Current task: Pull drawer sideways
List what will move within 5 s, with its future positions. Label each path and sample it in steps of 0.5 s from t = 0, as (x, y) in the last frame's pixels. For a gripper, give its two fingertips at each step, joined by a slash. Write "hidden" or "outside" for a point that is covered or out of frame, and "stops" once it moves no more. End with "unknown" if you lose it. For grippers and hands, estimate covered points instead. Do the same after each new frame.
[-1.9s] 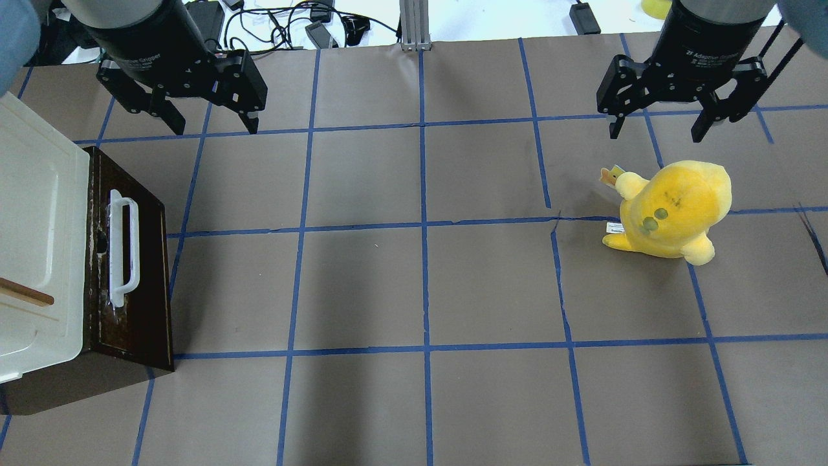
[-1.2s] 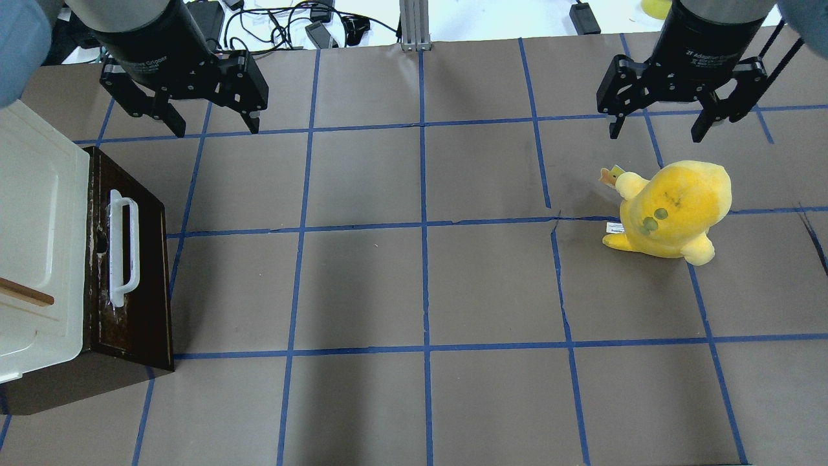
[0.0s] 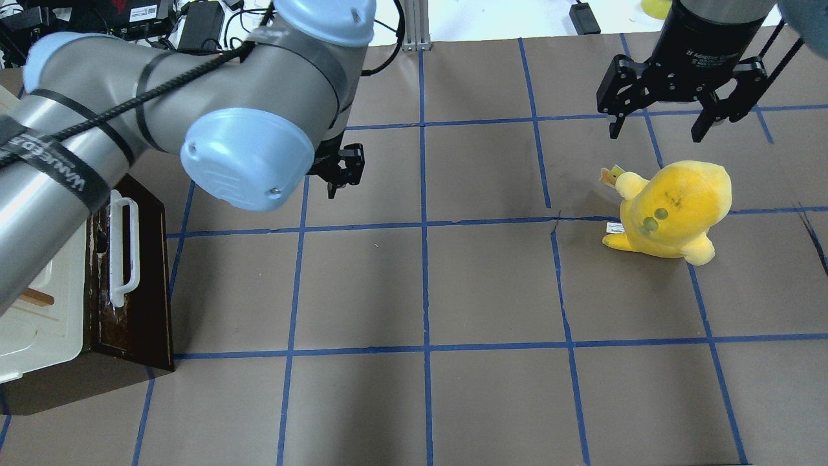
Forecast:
robot's left gripper: (265, 191)/(325, 191) (221, 213)/(275, 230) (155, 217)/(203, 243) (121, 211)/(161, 238) (108, 216)/(146, 244) (111, 220)/(148, 246) (110, 219)/(144, 243) (110, 223)/(138, 242) (116, 228)/(128, 236) stops

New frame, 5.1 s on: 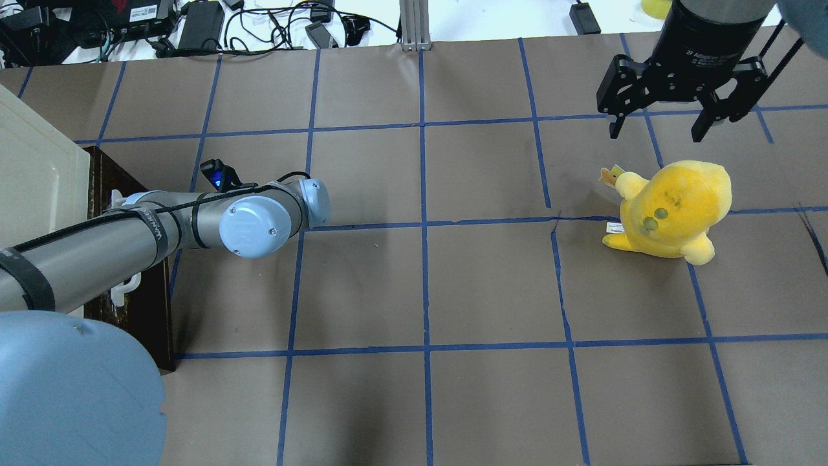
dark wooden drawer with white handle: (88, 258) (90, 256) (96, 252) (106, 252) (113, 251) (121, 250) (133, 249) (145, 248) stops
robot's left gripper: (121, 227)/(129, 233) (121, 221)/(129, 227) (131, 213)/(138, 219) (143, 213)/(151, 220) (151, 210)/(159, 217) (161, 209)/(169, 216) (178, 207)/(185, 213) (193, 203)/(200, 209) (199, 201)/(207, 208) (196, 184)/(223, 208) (231, 183)/(269, 202)

